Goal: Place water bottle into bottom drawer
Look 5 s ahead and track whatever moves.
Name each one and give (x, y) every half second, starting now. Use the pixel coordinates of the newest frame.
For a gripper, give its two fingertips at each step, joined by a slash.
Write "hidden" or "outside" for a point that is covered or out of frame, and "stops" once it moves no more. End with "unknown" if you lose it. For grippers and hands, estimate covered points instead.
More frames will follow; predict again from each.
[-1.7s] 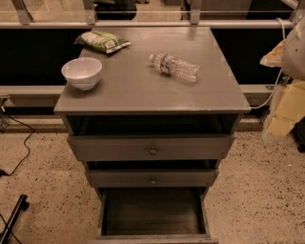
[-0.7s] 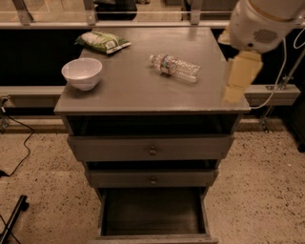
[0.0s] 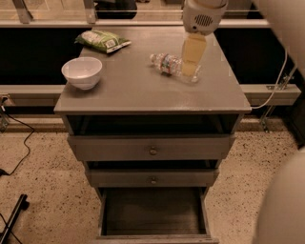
clear plastic water bottle: (176, 68) (176, 68) (176, 68) (176, 68) (176, 68) (174, 69) (169, 72) (163, 70) (157, 64) (168, 69) (190, 78)
robot gripper with yellow fingers: (186, 81)/(186, 38) (181, 80)/(183, 41) (175, 80)/(180, 44) (169, 82)/(176, 48) (163, 83)/(173, 51) (163, 85)/(172, 56) (164, 85)/(171, 63) (163, 81)/(169, 63) (163, 74)/(167, 56) (176, 80)/(175, 58) (199, 91)/(196, 64)

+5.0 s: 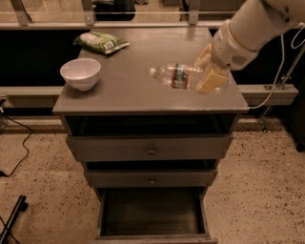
clear plastic water bottle: (190, 78) (203, 108) (207, 119) (193, 148) (186, 161) (183, 166) (177, 183) (170, 200) (164, 211) (158, 217) (158, 216)
robot gripper with yellow fingers: (199, 91)/(196, 64) (211, 121)/(208, 94) (214, 132)/(211, 106) (201, 162)/(199, 137) (193, 174)/(192, 150) (188, 180)/(188, 157) (182, 196)/(181, 173) (175, 213)/(173, 191) (170, 223)/(167, 202) (164, 228)/(160, 208) (163, 226)/(160, 207)

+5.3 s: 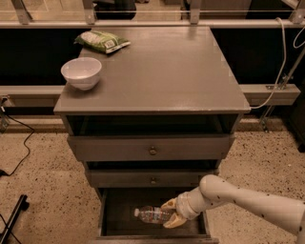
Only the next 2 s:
clear plastic water bottle: (159, 215) (164, 217) (163, 222) (163, 223) (164, 221)
robot gripper with yellow fingers: (164, 226)/(162, 207) (169, 226)/(167, 209) (169, 230)/(166, 213) stops

